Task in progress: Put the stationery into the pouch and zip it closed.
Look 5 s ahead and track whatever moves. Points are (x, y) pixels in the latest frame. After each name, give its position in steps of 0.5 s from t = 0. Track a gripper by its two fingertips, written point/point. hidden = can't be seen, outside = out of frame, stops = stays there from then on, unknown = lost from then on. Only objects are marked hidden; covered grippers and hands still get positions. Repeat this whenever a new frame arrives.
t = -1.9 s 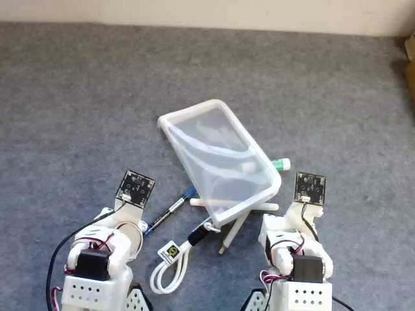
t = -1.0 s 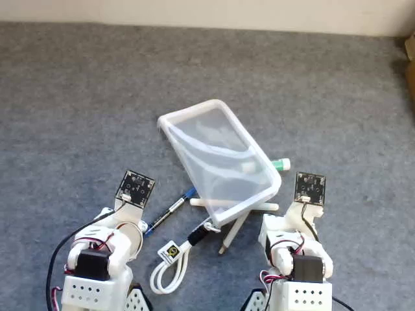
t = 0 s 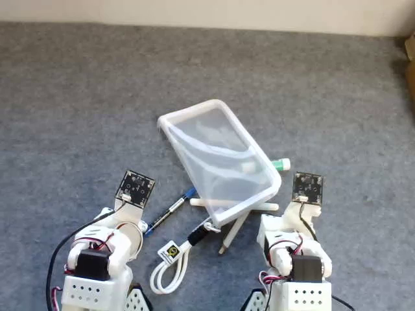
right gripper: (273, 238)/(279, 239) (268, 238)/(274, 238) (259, 203)/(265, 200) (231, 216)/(254, 213) (209, 228)/(233, 224) (203, 237)/(226, 232) (219, 241)/(239, 235) (231, 242)/(250, 236) (216, 241)/(236, 234) (213, 250)/(231, 243) (216, 249)/(227, 245)

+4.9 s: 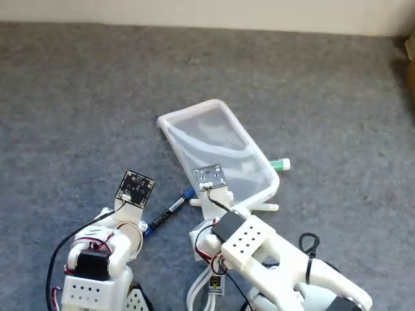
translucent zipper pouch: (219, 159) (218, 159) (217, 158) (210, 159) (203, 158) (201, 152) (200, 145) (200, 142) (200, 142) (196, 136) (196, 141)
left gripper: (125, 235)/(132, 236) (125, 235)/(132, 236) (125, 235)/(132, 236) (125, 235)/(132, 236) (125, 235)/(132, 236) (122, 218)/(138, 222) (116, 192)/(150, 199) (121, 180)/(162, 191) (131, 180)/(171, 193) (134, 173)/(161, 178) (136, 173)/(150, 177)
right gripper: (216, 249)/(228, 245) (218, 248)/(227, 244) (219, 247)/(226, 243) (213, 241)/(218, 237) (196, 227)/(201, 222) (187, 208)/(194, 202) (185, 190)/(194, 183) (182, 186)/(193, 177) (180, 188)/(192, 178) (179, 188)/(192, 178) (190, 199)/(198, 192)

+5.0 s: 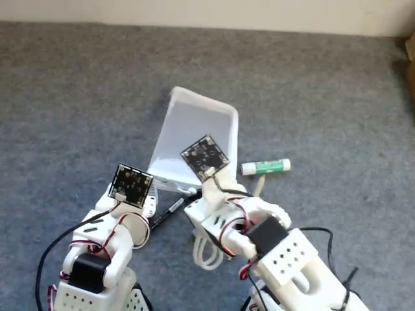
translucent zipper pouch: (196, 141) (193, 146) (189, 145) (194, 154) (193, 157) (188, 166) (172, 168) (159, 162) (156, 160) stops
left gripper: (136, 173)/(150, 177) (133, 170)/(143, 172) (130, 169)/(139, 171) (128, 178)/(158, 185) (136, 179)/(146, 182) (131, 183)/(138, 185) (117, 183)/(123, 184) (105, 172)/(110, 173) (102, 170)/(108, 170) stops
right gripper: (190, 199)/(198, 192) (211, 198)/(222, 190) (224, 192)/(234, 186) (215, 205)/(226, 199) (216, 207)/(228, 200) (237, 194)/(265, 186) (242, 196)/(270, 188) (252, 179)/(280, 182) (260, 168)/(284, 178) (267, 159)/(286, 177) (271, 155)/(279, 167)

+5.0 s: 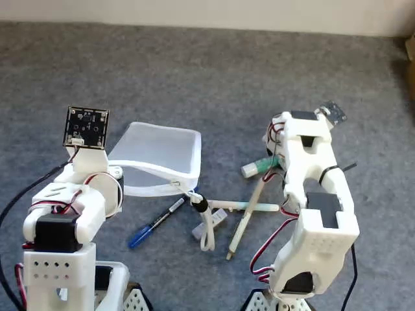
translucent zipper pouch: (156, 159) (156, 159) (155, 156) (154, 150) (155, 134) (155, 121) stops
green and white glue stick: (265, 165) (267, 157) (270, 149) (263, 142) (238, 130) (203, 114) (160, 102) (151, 102) (151, 108) (150, 112) hidden
left gripper: (102, 170)/(108, 170) (102, 169)/(107, 170) (102, 163)/(107, 163) (104, 151)/(109, 151) (109, 135)/(114, 135) (109, 122)/(115, 122) stops
right gripper: (271, 155)/(279, 167) (272, 147)/(280, 159) (271, 139)/(281, 150) (260, 130)/(273, 137) (231, 118)/(250, 118) (191, 107)/(214, 97) (145, 97)/(171, 83) (137, 95)/(160, 82) (137, 103)/(158, 90) (142, 111)/(163, 97) (154, 124)/(177, 104)

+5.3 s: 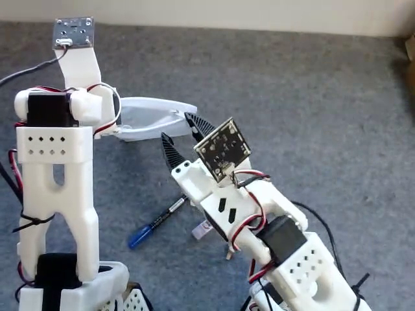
beige mechanical pencil: (246, 218) (246, 218) (246, 218) (246, 218) (246, 218) (245, 218) (243, 198) (236, 185) (218, 174) (193, 160) (167, 134)
right gripper: (162, 133)/(185, 113) (224, 143)/(250, 135) (239, 171)/(264, 167) (243, 185)/(266, 183) (246, 194)/(267, 194) (249, 198)/(257, 199) (246, 178)/(255, 179) (236, 162)/(246, 162) (212, 154)/(225, 151) (183, 145)/(198, 139) (157, 126)/(172, 117)

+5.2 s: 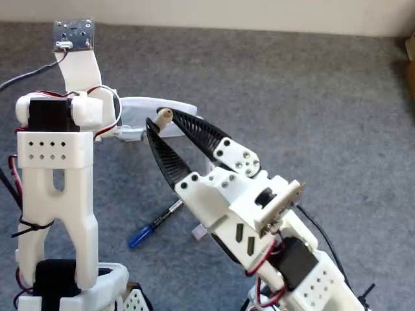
translucent zipper pouch: (156, 119) (156, 119) (156, 119) (156, 119) (155, 119) (153, 118) (150, 117) (146, 116) (143, 115) stops
beige mechanical pencil: (156, 124) (154, 113) (153, 105) (160, 110) hidden hidden hidden hidden hidden hidden hidden
left gripper: (110, 122)/(115, 122) (110, 122)/(115, 122) (110, 122)/(116, 122) (111, 122)/(116, 122) (110, 122)/(115, 122) (107, 122)/(112, 121) (104, 122)/(109, 121) (100, 122)/(105, 121) (97, 122)/(102, 121) stops
right gripper: (147, 119)/(161, 109) (143, 105)/(157, 97) (140, 96)/(154, 89) (145, 103)/(160, 92) (151, 110)/(174, 89) (170, 138)/(193, 119) (188, 166)/(213, 148) (195, 190)/(215, 172) (200, 210)/(215, 190) (209, 214)/(221, 196) (210, 211)/(221, 195)

